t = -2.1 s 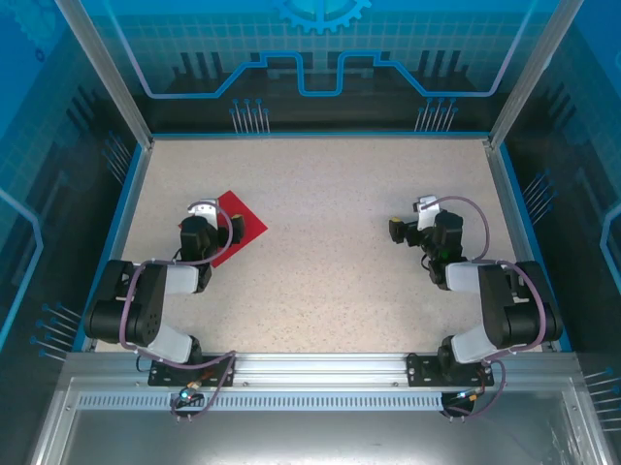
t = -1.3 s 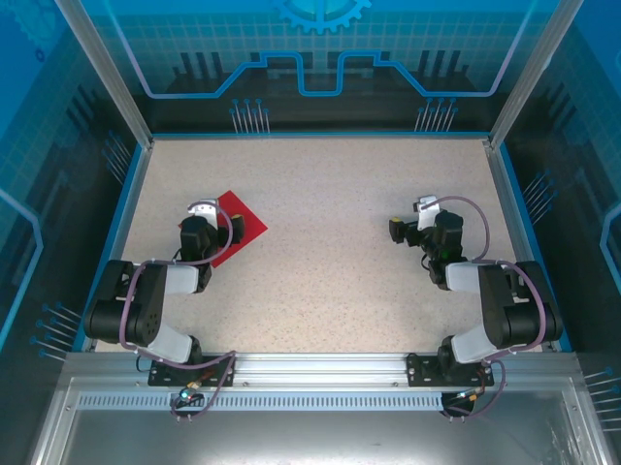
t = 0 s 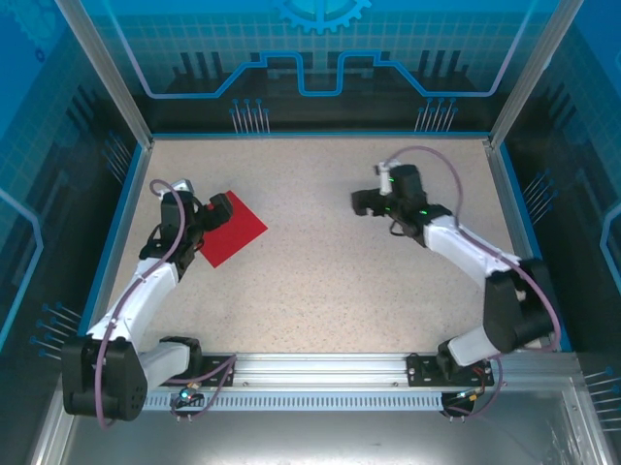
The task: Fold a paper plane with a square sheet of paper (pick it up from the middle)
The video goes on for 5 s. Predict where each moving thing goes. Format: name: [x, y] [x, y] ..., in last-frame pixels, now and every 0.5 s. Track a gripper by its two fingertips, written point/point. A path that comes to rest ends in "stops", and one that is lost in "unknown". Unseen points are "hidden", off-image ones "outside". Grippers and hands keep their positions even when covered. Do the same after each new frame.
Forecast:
red sheet of paper: [222, 229] [222, 229] [220, 228] [256, 233] [300, 240] [332, 246] [336, 247] [342, 249] [350, 251] stops
robot's left gripper: [191, 215]/[221, 201] [193, 223]/[223, 208] [190, 228]/[220, 212] [191, 228]/[221, 212] [201, 223]/[229, 206] [220, 216]/[248, 200] [223, 218]/[251, 201] [238, 225]/[263, 208] [246, 239]/[271, 221] stops
robot's right gripper: [358, 197]/[390, 191] [266, 221]/[291, 211] [237, 241]/[254, 233] [240, 239]/[258, 231] [317, 252]/[336, 249] [336, 249]/[358, 245] [317, 251]/[337, 245] [336, 256]/[358, 254] [333, 252]/[364, 242] [336, 259]/[364, 247] [337, 258]/[362, 249]

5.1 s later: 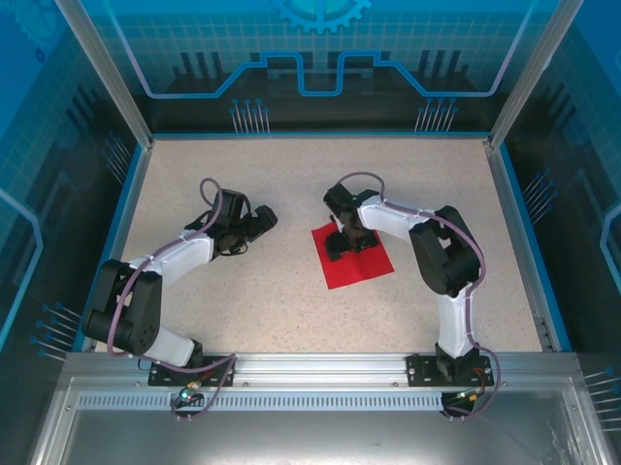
robot's left gripper: [246, 238]/[271, 220] [246, 238]/[271, 220] [265, 240]/[286, 223] [286, 245]/[306, 228] [310, 247]/[323, 236] [337, 244]/[341, 242] [338, 248]/[338, 248] [336, 250]/[336, 250] [336, 250]/[336, 250] [334, 239]/[338, 237] [315, 231]/[321, 228]
robot's right gripper: [337, 257]/[363, 249] [342, 254]/[357, 250] [322, 238]/[329, 240] [332, 248]/[347, 249] [345, 250]/[360, 249] [349, 251]/[363, 251] [349, 251]/[362, 251] [353, 240]/[368, 243] [354, 250]/[365, 252] stops

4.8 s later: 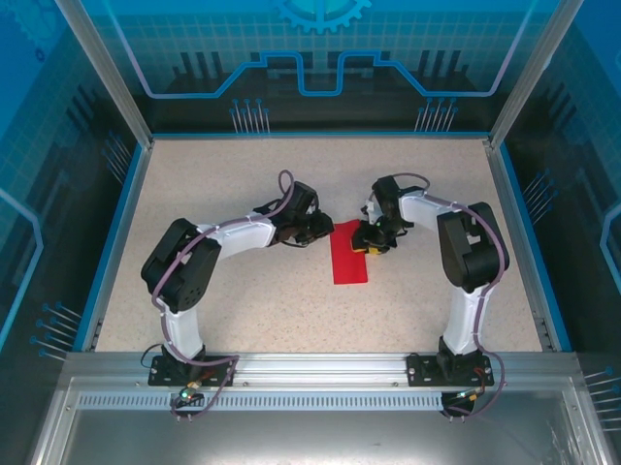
robot's left gripper: [325, 232]/[330, 230] [313, 231]/[319, 228] [325, 238]/[330, 235] [337, 242]/[341, 239] [338, 243]/[341, 241] [337, 247]/[339, 246] [335, 250]/[336, 249] stops
robot's right gripper: [355, 251]/[365, 253] [354, 252]/[365, 254] [354, 253]/[366, 255] [354, 254]/[366, 256] [354, 255]/[366, 256] [354, 255]/[366, 256] [353, 251]/[366, 253] [349, 238]/[349, 238] [348, 249]/[348, 249] [367, 248]/[367, 248] [349, 234]/[349, 234]

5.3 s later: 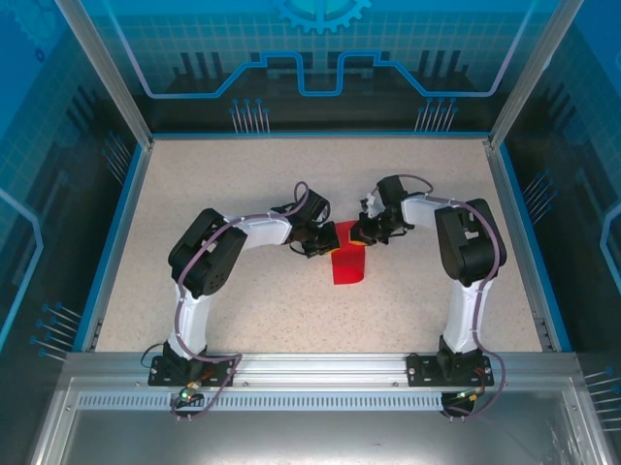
robot's right gripper: [351, 241]/[351, 241] [370, 230]/[370, 230] [348, 230]/[348, 230] [365, 223]/[365, 223] [352, 237]/[352, 237] [352, 262]/[352, 262] [355, 271]/[355, 271] [348, 247]/[348, 247] [359, 267]/[359, 267] [354, 259]/[354, 259] [354, 274]/[354, 274]

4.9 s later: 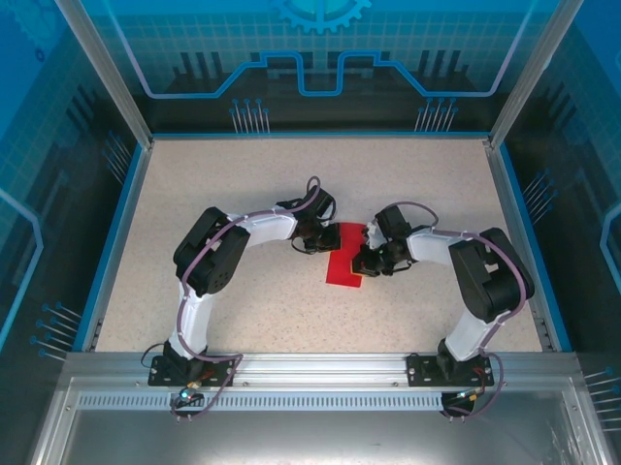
red sheet of paper: [347, 255] [347, 255] [347, 255] [347, 255] [346, 254] [342, 253] [334, 256] [317, 252] [312, 249] [325, 251] [333, 254]
robot's left gripper: [335, 250]/[335, 250] [335, 249]/[335, 249] [335, 249]/[335, 249] [335, 249]/[335, 249] [333, 248]/[341, 246] [322, 241]/[331, 238] [295, 251]/[304, 248] [281, 259]/[291, 254] [290, 257]/[299, 252] [311, 264]/[320, 260] [332, 268]/[333, 268]
robot's right gripper: [353, 272]/[353, 272] [362, 287]/[362, 287] [351, 267]/[351, 267] [356, 285]/[356, 285] [368, 253]/[373, 255] [348, 256]/[349, 256] [331, 271]/[331, 271] [307, 249]/[309, 250] [313, 234]/[314, 235] [349, 251]/[351, 251] [343, 257]/[343, 257]

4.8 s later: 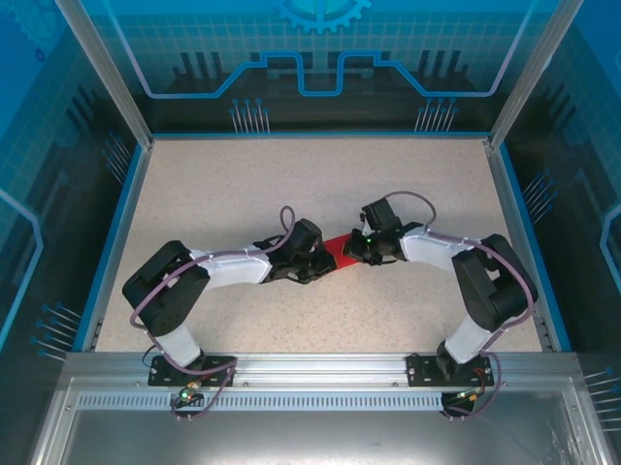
robot's left gripper: [331, 269]/[333, 267] [334, 270]/[334, 269] [333, 268]/[333, 268] [333, 268]/[333, 268] [332, 267]/[332, 267] [329, 267]/[329, 267] [326, 269]/[326, 269] [320, 267]/[320, 267] [318, 263]/[318, 263] [315, 263]/[315, 263] [329, 262]/[329, 262]
robot's right gripper: [346, 253]/[346, 253] [340, 260]/[340, 260] [339, 262]/[339, 262] [339, 264]/[339, 264] [338, 264]/[338, 264] [338, 264]/[338, 264] [352, 260]/[352, 260] [370, 246]/[370, 246] [340, 258]/[340, 258] stops

